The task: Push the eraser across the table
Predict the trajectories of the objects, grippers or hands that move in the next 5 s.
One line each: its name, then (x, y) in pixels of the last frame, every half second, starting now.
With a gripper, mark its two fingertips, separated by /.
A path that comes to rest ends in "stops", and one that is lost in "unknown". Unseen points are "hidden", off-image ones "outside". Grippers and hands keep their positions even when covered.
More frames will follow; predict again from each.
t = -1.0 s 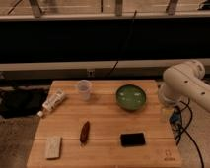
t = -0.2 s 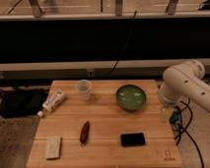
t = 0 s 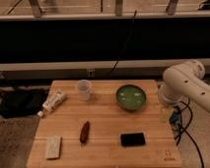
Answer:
robot's right gripper: (162, 122)/(156, 98) (162, 122)/(156, 98) (159, 131)/(153, 107) (158, 138)/(151, 113) (157, 142)/(150, 117) (155, 144)/(148, 118) (153, 145)/(147, 120) (150, 141)/(147, 128) (145, 137)/(145, 136) (140, 138)/(140, 136) (135, 138)/(135, 136)

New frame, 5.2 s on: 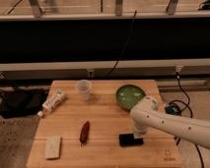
black rectangular eraser: (131, 140) (130, 140) (129, 140) (128, 141) (127, 141) (126, 141) (125, 142) (123, 142) (122, 143) (121, 143) (120, 144)
robot's right gripper: (135, 138)/(135, 136) (134, 138)/(133, 136) (132, 138)/(131, 136) (130, 138)/(130, 137) (129, 139)/(129, 137) (129, 139)/(128, 137) (128, 139)/(127, 138) (127, 139)/(126, 138) (125, 140)/(125, 138) (124, 140)/(124, 138) (123, 140)/(122, 139)

